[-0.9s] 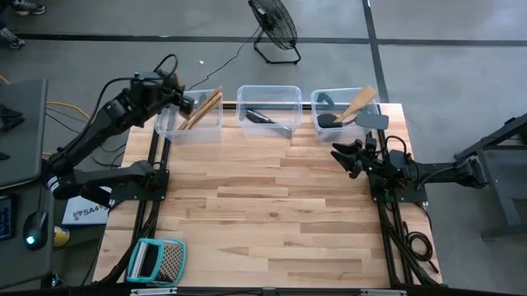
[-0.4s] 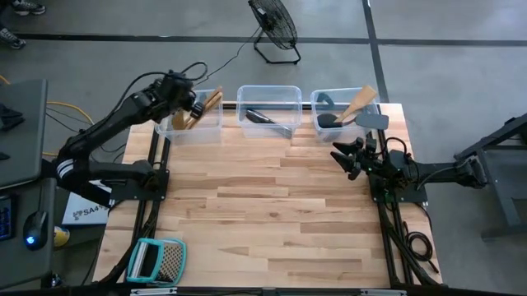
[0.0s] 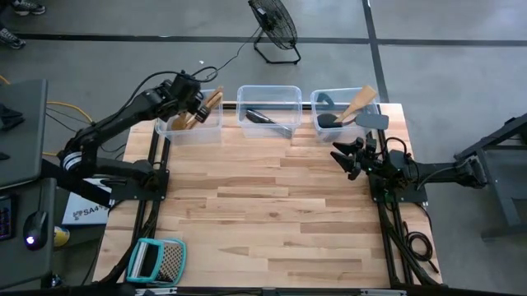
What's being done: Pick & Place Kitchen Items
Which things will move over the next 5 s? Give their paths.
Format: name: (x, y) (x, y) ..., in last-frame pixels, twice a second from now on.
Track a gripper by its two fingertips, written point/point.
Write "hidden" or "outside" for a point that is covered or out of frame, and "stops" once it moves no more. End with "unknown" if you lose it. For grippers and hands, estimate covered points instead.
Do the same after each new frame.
robot's left gripper: (191, 95)/(195, 98) (191, 96)/(199, 103) (215, 101)/(222, 107) (235, 123)/(239, 133) (239, 146)/(242, 157) (217, 166)/(214, 177) (207, 163)/(205, 173) (208, 158)/(208, 169) stops

